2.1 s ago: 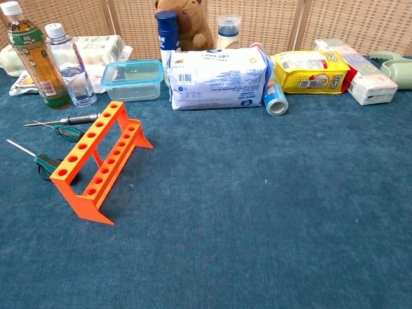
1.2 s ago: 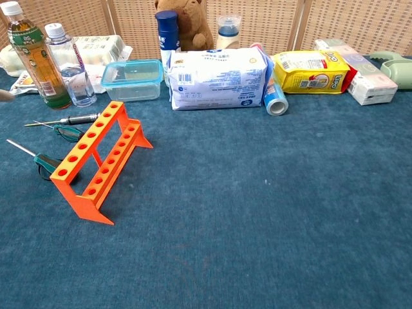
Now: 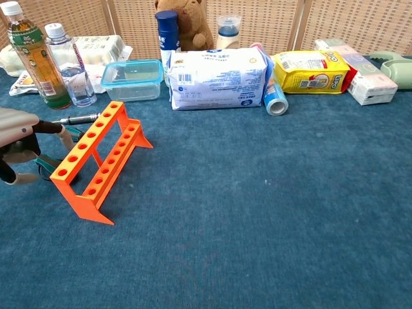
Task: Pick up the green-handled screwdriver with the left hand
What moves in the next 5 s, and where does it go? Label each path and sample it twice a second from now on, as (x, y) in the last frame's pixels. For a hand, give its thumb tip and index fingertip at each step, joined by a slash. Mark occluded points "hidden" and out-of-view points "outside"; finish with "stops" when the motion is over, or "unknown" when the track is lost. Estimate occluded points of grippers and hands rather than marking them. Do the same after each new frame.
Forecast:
large green-handled screwdriver: (49, 164) (49, 164) (50, 164) (50, 164) (51, 165) (52, 165) (53, 164) (53, 164) (42, 150) (15, 109) (7, 87)
left robot hand: (37, 177)/(71, 149) (53, 178)/(83, 153) (57, 180)/(82, 158) (53, 179)/(79, 158) (50, 177)/(74, 155) (55, 181)/(78, 159) (55, 179)/(79, 161) (56, 178)/(80, 164) (45, 163)/(70, 153) (20, 124)/(48, 111) outside

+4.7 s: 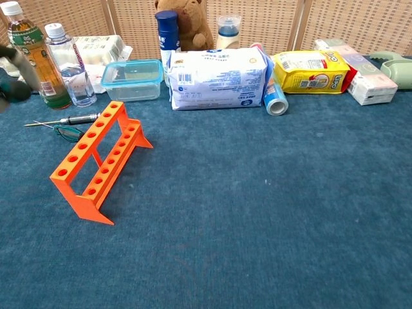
large green-handled screwdriver: (3, 87) (10, 87) (8, 86) (3, 92) (0, 97) (0, 100) (0, 106) (0, 108) (3, 112) (11, 121) (23, 135)
left robot hand: (8, 103)/(37, 89) outside outside outside outside outside outside outside outside outside (0, 96)/(21, 60)

